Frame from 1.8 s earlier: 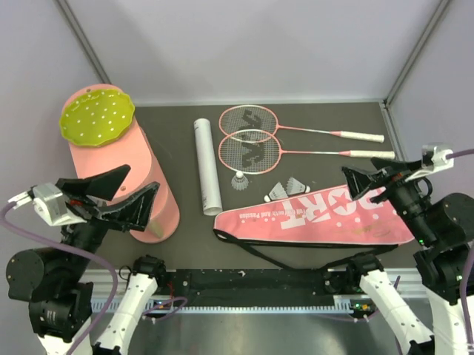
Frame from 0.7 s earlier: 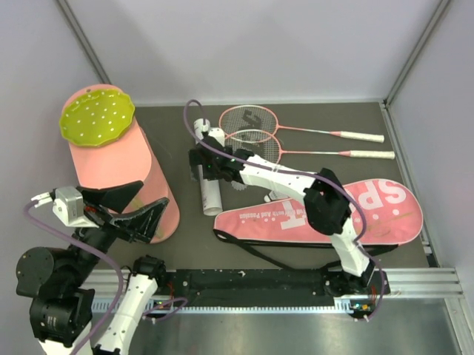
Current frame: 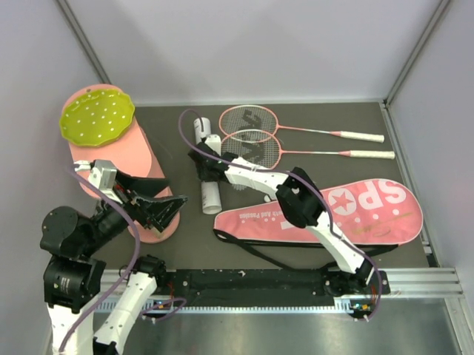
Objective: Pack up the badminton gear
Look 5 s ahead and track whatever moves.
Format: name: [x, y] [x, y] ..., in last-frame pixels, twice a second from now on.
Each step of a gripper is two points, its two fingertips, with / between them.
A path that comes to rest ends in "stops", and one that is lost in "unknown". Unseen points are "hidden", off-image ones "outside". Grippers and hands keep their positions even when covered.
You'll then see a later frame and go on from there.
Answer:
white shuttlecock tube: [207, 166] [219, 143] [271, 180] [285, 183] [285, 189] [291, 198] [297, 205] [297, 210] [289, 219] [276, 223] [270, 219]
clear round tube lid: [201, 121] [198, 91] [238, 120] [256, 118] [255, 123] [265, 133] [275, 141] [268, 151] [251, 170] [234, 182] [228, 179]
white shuttlecock: [239, 181] hidden hidden hidden [239, 181] hidden hidden hidden hidden [174, 135] [195, 121]
white shuttlecock: [276, 193] [276, 193] [276, 193] [276, 193] [276, 193] [276, 193] [276, 193] [276, 193] [277, 185] [281, 165] [281, 165]
white shuttlecock: hidden [297, 186] hidden [297, 186] [297, 186] hidden hidden hidden [302, 183] [316, 173] [320, 172]
robot's left gripper: [171, 178]/[187, 192] [197, 172]/[205, 179] [254, 173]/[266, 178] [255, 170]/[269, 170] [267, 162]/[280, 162] [282, 173]/[293, 175] [286, 175]/[299, 176] [283, 176]/[300, 176] [223, 168]/[239, 174] [205, 179]/[223, 184] [189, 181]/[208, 186]
robot's right gripper: [203, 176]/[213, 175] [214, 156]/[224, 155] [271, 195]/[279, 190] [285, 205]/[291, 197] [284, 213]/[289, 204] [282, 210]/[297, 196] [283, 204]/[300, 192] [278, 196]/[293, 184] [277, 193]/[287, 181] [250, 218]/[268, 202] [251, 210]/[268, 192]

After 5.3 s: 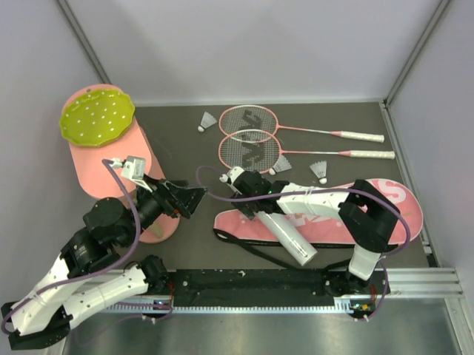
white shuttlecock tube: [270, 220] [270, 213] [273, 222] [274, 218] [275, 217] [276, 218] [277, 219] [281, 220] [275, 215] [278, 209] [290, 203]
clear round tube lid: [230, 180] [221, 176] [220, 198] [224, 193] [227, 193] [227, 194] [227, 196] [233, 200] [233, 200] [225, 194] [210, 184]
white shuttlecock: [320, 172] [320, 172] [320, 172] [320, 172] [320, 172] [320, 171] [320, 171] [321, 169] [321, 164] [322, 160] [323, 160]
pink racket bag: [324, 214] [324, 214] [326, 211] [325, 209] [327, 209] [327, 208] [327, 208] [330, 206] [329, 201] stops
robot's left gripper: [188, 181]/[208, 186] [193, 183]/[214, 188] [210, 186]/[223, 189] [224, 199]/[232, 201] [227, 200]/[233, 202] [226, 198]/[234, 201] [234, 201]/[234, 201] [239, 205]/[239, 205] [239, 206]/[239, 206] [233, 206]/[233, 206] [227, 178]/[227, 178]
robot's right gripper: [249, 208]/[263, 192] [247, 208]/[256, 192] [254, 224]/[258, 205] [255, 220]/[260, 202] [256, 221]/[262, 202] [256, 222]/[261, 203] [256, 222]/[261, 204] [249, 221]/[255, 197] [246, 216]/[250, 198] [249, 208]/[255, 190] [267, 191]/[280, 175]

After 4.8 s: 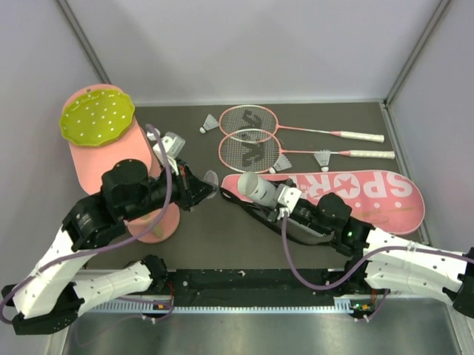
white shuttlecock tube: [283, 204] [301, 202] [307, 201] [311, 201] [313, 200] [312, 199] [312, 199] stops
clear round tube lid: [210, 184] hidden [227, 230] stops
white shuttlecock: [209, 123] [209, 123] [209, 123] [209, 123] hidden hidden hidden hidden hidden hidden [244, 160]
robot's left gripper: [218, 187]/[218, 187] [235, 176]/[235, 176] [231, 227]/[231, 227] [234, 206]/[248, 208] [215, 135]/[236, 126] [204, 124]/[222, 114] [203, 126]/[216, 115] [206, 129]/[215, 120] [209, 127]/[211, 125] [217, 134]/[217, 134] [218, 139]/[218, 139]
robot's right gripper: [255, 199]/[264, 182] [285, 189]/[300, 175] [288, 187]/[303, 174] [293, 186]/[309, 174] [295, 185]/[311, 173] [294, 184]/[310, 172] [294, 183]/[311, 172] [293, 182]/[310, 171] stops

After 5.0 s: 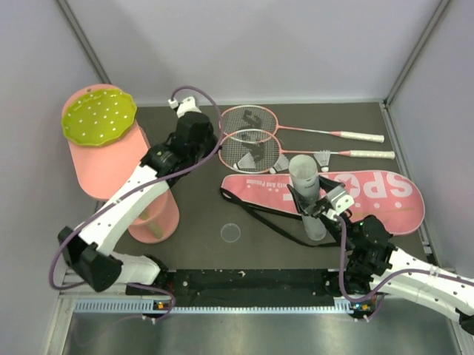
white shuttlecock tube: [309, 197] [310, 197] [313, 198] [312, 199] [305, 200] [298, 203] [295, 206] [316, 201] [355, 198] [360, 201] [361, 202]
white shuttlecock: [245, 161] hidden hidden hidden hidden [271, 162] [277, 186] [303, 166] [365, 145] [371, 151] [372, 152]
robot's left gripper: [217, 140]/[217, 140] [239, 155]/[259, 154] [240, 154]/[255, 152] [245, 160]/[245, 160] [246, 139]/[246, 139] [269, 155]/[269, 155] [270, 176]/[273, 177] [250, 150]/[267, 158] [262, 155]/[285, 156] [275, 154]/[296, 155] [272, 156]/[290, 158]
robot's right gripper: [290, 182]/[306, 170] [295, 183]/[311, 172] [297, 183]/[314, 172] [297, 183]/[314, 172] [290, 185]/[306, 172] [277, 194]/[290, 179] [274, 199]/[286, 182] [290, 187]/[305, 174] [343, 169]/[363, 164] [348, 173]/[368, 168] [349, 174]/[369, 169]

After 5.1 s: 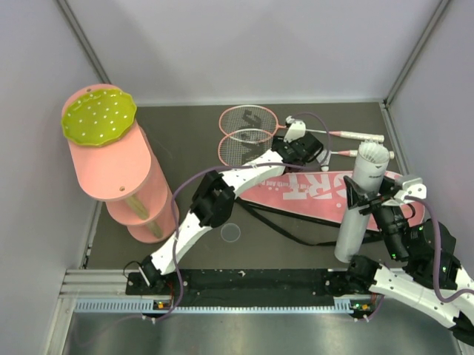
white shuttlecock tube: [361, 202] [360, 202] [348, 202] [313, 213] [295, 214] [287, 209] [286, 202] [288, 194] [277, 192] [273, 195] [254, 191]
white shuttlecock: [373, 152] [372, 152] [349, 152] [288, 183] [270, 189] [271, 185] [283, 168] [297, 149] [291, 138] [287, 140] [267, 137]
white shuttlecock: hidden hidden [280, 158] [253, 160] [255, 168] [266, 174] [282, 160] [298, 141] [294, 131] [290, 132] [269, 130]
robot's left gripper: [272, 156]/[289, 157] [278, 157]/[284, 157] [278, 146]/[278, 146] [243, 142]/[243, 142] [254, 159]/[254, 159] [263, 163]/[263, 163] [254, 161]/[264, 168] [226, 171]/[240, 188] [263, 186]/[273, 206] [275, 177]/[288, 193] [256, 176]/[269, 188]
robot's right gripper: [349, 174]/[368, 169] [348, 174]/[367, 169] [331, 176]/[350, 168] [287, 203]/[297, 186] [266, 209]/[273, 191] [263, 201]/[272, 182] [259, 196]/[268, 178] [278, 167]/[291, 158] [267, 155]/[280, 152] [265, 158]/[277, 154] [279, 164]/[302, 157]

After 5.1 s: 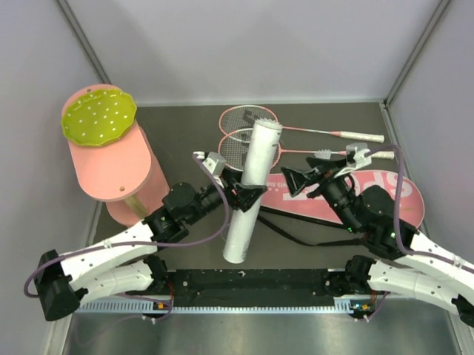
white shuttlecock tube: [252, 191] [230, 190] [234, 195] [232, 201] [229, 206] [235, 217] [239, 223] [240, 225] stops
white shuttlecock: [265, 137] [241, 137] [252, 145] [251, 152] [249, 158] [268, 182] [277, 196] [277, 200] [275, 202] hidden hidden
white shuttlecock: [267, 129] [242, 129] [255, 138] [253, 145] [251, 152] [273, 177] [282, 192] [282, 196] [280, 198] hidden hidden
white shuttlecock: [323, 160] [323, 160] [323, 160] [324, 162] [321, 153] [310, 154] [310, 185] [298, 191] [291, 193] hidden [280, 197]
robot's left gripper: [253, 175]/[266, 186] [231, 175]/[244, 189] [235, 180]/[247, 197] [234, 187]/[244, 206] [232, 190]/[242, 207] [241, 205]/[248, 224] [246, 212]/[250, 234] [248, 214]/[251, 236] [248, 215]/[251, 237] [249, 218]/[252, 239] [246, 213]/[250, 234]
robot's right gripper: [283, 164]/[307, 157] [333, 153]/[359, 162] [320, 133]/[340, 139] [333, 168]/[334, 168] [325, 154]/[325, 154] [306, 148]/[306, 148] [302, 181]/[302, 180] [293, 190]/[296, 185] [285, 194]/[295, 184] [265, 204]/[276, 194] [285, 195]/[299, 178]

